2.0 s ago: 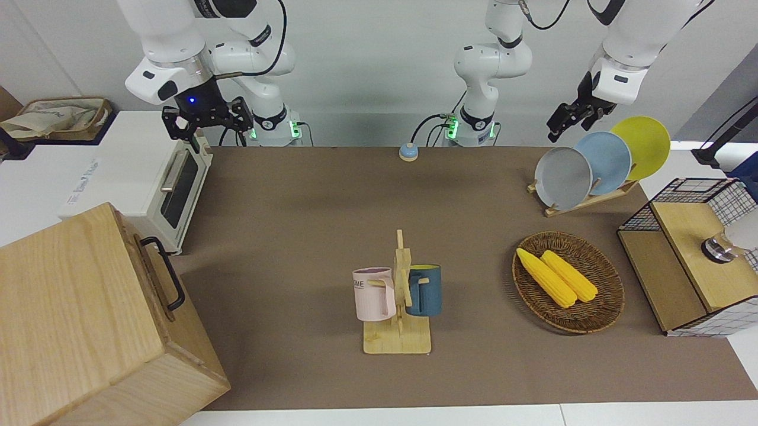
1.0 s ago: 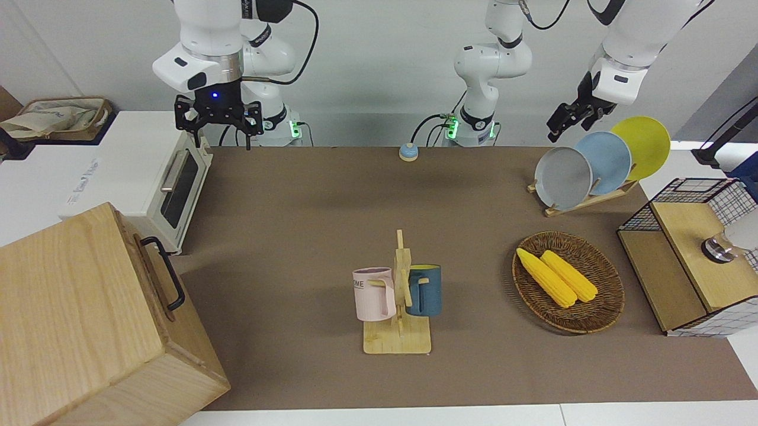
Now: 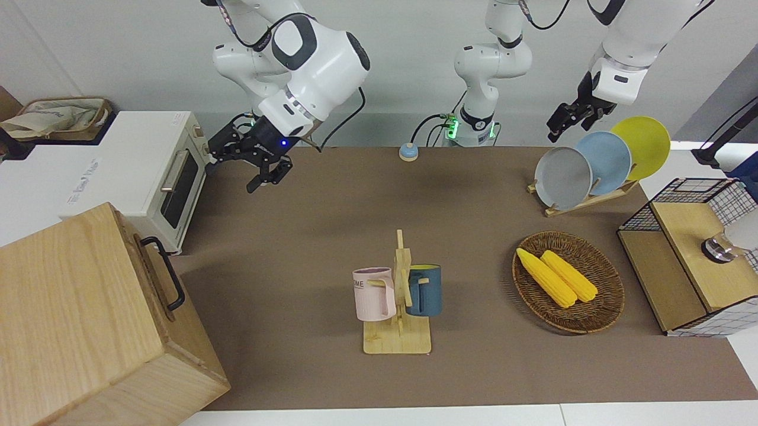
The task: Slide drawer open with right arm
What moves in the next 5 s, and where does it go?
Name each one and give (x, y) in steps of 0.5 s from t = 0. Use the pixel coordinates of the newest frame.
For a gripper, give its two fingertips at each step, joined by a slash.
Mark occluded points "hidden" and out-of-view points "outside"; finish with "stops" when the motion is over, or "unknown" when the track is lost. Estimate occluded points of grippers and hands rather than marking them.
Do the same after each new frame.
robot's right gripper: (208, 171)/(247, 188) (217, 188)/(247, 210) (226, 204)/(248, 227) (231, 211)/(243, 233) (230, 223)/(235, 241) (228, 228)/(233, 245) (226, 230)/(235, 249) (207, 241)/(221, 260) (178, 257)/(197, 276) (161, 264)/(181, 281) (152, 267)/(171, 283)

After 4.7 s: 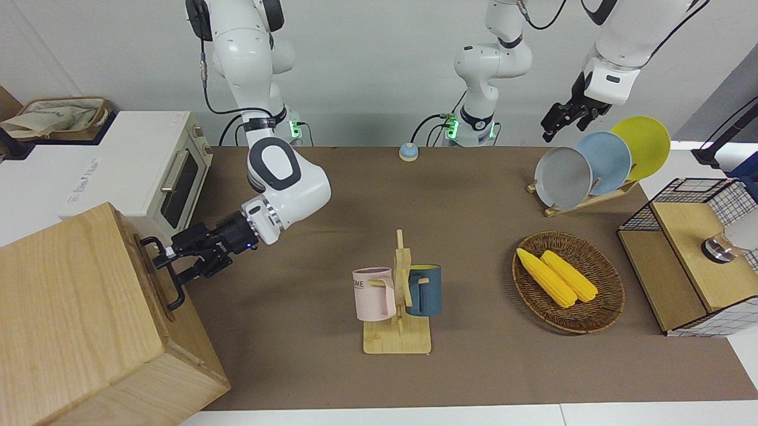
wooden drawer with black handle: (90, 322) (90, 322) (90, 322) (95, 319) (124, 303) (156, 285) (181, 271) (202, 260) (211, 254) stops
small green box: hidden hidden hidden hidden (155, 272) (179, 260) (204, 246) (226, 233) (237, 227) stops
robot's right gripper: (155, 266)/(175, 282) (152, 269)/(169, 283) (159, 279)/(164, 283) (162, 279)/(166, 282) (193, 262)/(196, 266) (231, 240)/(234, 244) (255, 227)/(258, 231) (277, 213)/(279, 217) (287, 207)/(289, 211) (288, 206)/(290, 210) (287, 190)/(293, 206)

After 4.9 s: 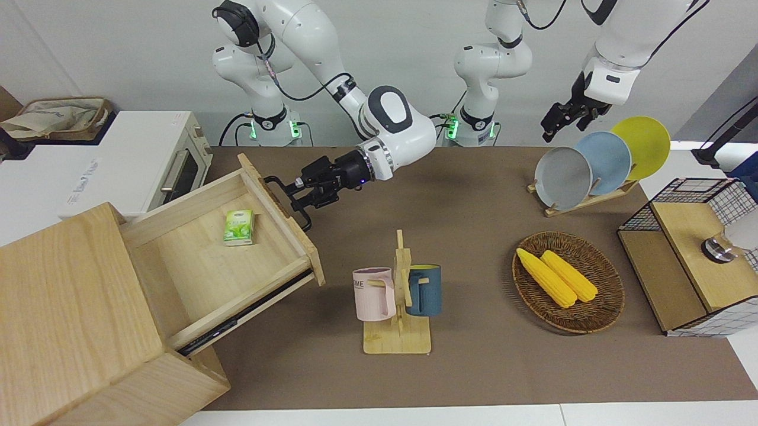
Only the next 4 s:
robot's right gripper: (287, 192)/(293, 206) (292, 174)/(299, 197) (308, 166)/(314, 189) (322, 160)/(327, 180) (312, 155)/(331, 169) (276, 143)/(313, 151) (240, 137)/(281, 137) (214, 142)/(256, 141) (197, 145)/(237, 145)

